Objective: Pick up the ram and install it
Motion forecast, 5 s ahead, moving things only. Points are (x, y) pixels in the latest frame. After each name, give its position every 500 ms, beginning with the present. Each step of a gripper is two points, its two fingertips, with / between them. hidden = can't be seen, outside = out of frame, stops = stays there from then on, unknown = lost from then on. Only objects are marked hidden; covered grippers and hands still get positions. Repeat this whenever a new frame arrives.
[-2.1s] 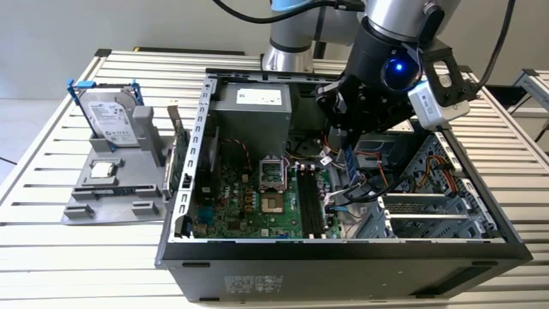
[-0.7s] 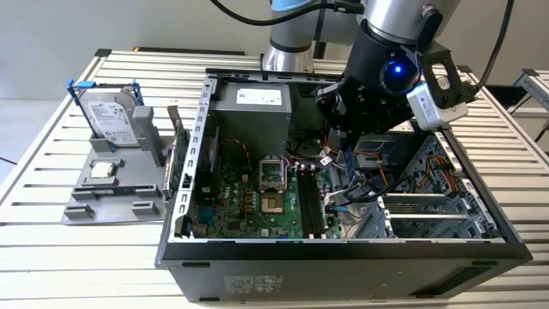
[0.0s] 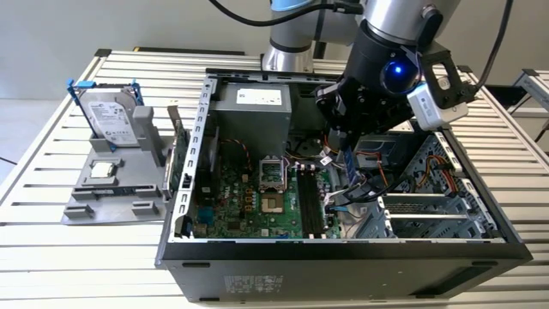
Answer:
blue RAM stick: (348, 158) (348, 160) (346, 162) (345, 165) (343, 168) (342, 169) (341, 170) (340, 172) (339, 174) (338, 177) (336, 179)
gripper: (347, 147)/(347, 147) (346, 148)/(346, 148) (344, 150)/(344, 150) (342, 153)/(342, 153) (341, 156)/(341, 156) (340, 157)/(340, 157) (340, 157)/(340, 157) (339, 159)/(339, 159) (338, 161)/(338, 161) (337, 163)/(337, 163) (335, 166)/(335, 166)

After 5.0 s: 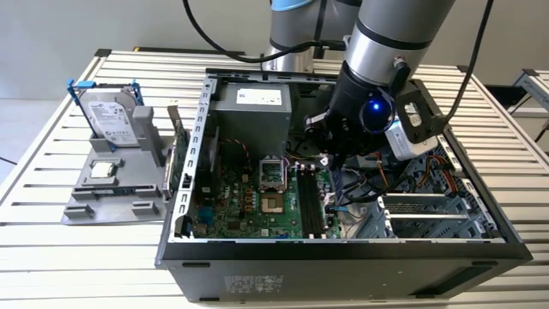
blue RAM stick: (336, 179) (335, 182) (333, 184) (332, 186) (331, 188) (330, 190) (329, 192) (329, 192) stops
gripper: (335, 166)/(335, 166) (334, 168)/(334, 168) (332, 170)/(332, 170) (331, 173)/(331, 173) (331, 175)/(331, 175) (330, 176)/(330, 176) (330, 177)/(330, 177) (329, 178)/(329, 178) (329, 178)/(329, 178) stops

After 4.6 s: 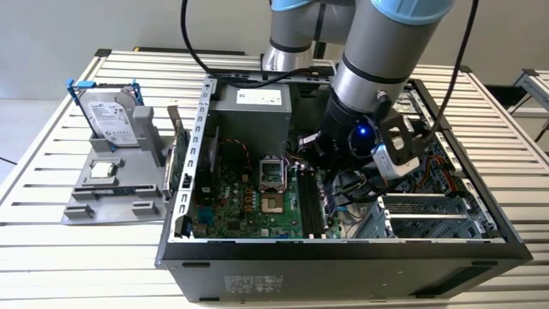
blue RAM stick: (328, 194) (326, 196) (325, 199) (324, 201) (323, 202) stops
gripper: (328, 180)/(328, 180) (326, 182)/(326, 182) (324, 184)/(324, 184) (323, 186)/(323, 186) (322, 189)/(322, 189) stops

